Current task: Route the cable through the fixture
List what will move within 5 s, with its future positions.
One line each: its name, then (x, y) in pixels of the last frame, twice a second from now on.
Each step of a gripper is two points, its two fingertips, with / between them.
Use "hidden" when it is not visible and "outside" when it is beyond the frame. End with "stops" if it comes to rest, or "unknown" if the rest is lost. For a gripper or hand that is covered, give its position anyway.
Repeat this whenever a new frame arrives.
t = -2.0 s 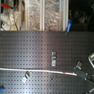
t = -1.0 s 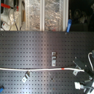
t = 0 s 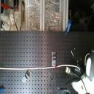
white cable with red mark: (42, 68) (41, 68) (41, 69) (42, 67) (39, 68) (39, 66) (40, 65) (41, 64) (40, 64) (39, 64) (38, 64)
black robot gripper: (83, 71)/(81, 73) (81, 68)/(79, 69) (81, 64)/(80, 66) (83, 66)/(82, 68) (78, 69)/(77, 70) (79, 68)/(78, 69) (80, 65)/(79, 67) (82, 62)/(80, 64) (80, 63)/(78, 65) (78, 64)/(77, 66) (76, 64)/(75, 66)

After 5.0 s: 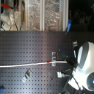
white cable with red mark: (38, 64) (38, 64) (39, 65) (38, 65) (37, 65) (36, 65) stops
black robot gripper: (76, 64)/(75, 66) (76, 65)/(75, 67) (77, 65)/(76, 67) (77, 65)/(76, 67) (75, 64)/(74, 67) (73, 65)/(72, 67) (72, 67)/(71, 69) (71, 69)/(70, 71) (72, 67)/(71, 69) (73, 65)/(73, 67) (72, 62)/(72, 64)

